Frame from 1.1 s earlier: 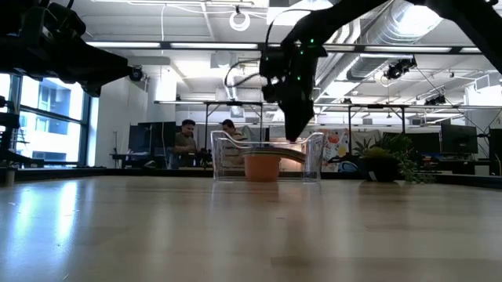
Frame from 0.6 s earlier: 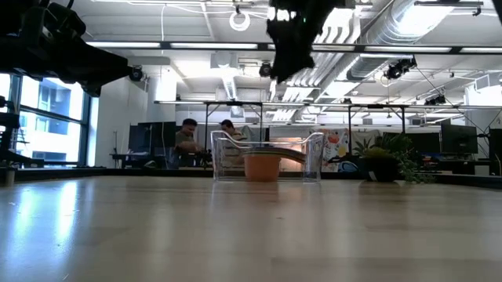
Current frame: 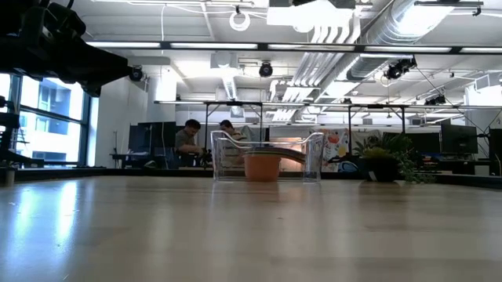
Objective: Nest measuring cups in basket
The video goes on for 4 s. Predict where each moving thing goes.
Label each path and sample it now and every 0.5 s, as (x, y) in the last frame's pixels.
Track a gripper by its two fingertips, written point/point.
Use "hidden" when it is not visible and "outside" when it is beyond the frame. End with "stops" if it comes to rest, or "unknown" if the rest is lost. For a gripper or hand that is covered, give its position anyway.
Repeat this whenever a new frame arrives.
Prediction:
robot's right gripper: outside/(292, 5) outside/(351, 6) (387, 41)/(377, 55) (396, 69)/(386, 81) (393, 74)/(384, 84) stops

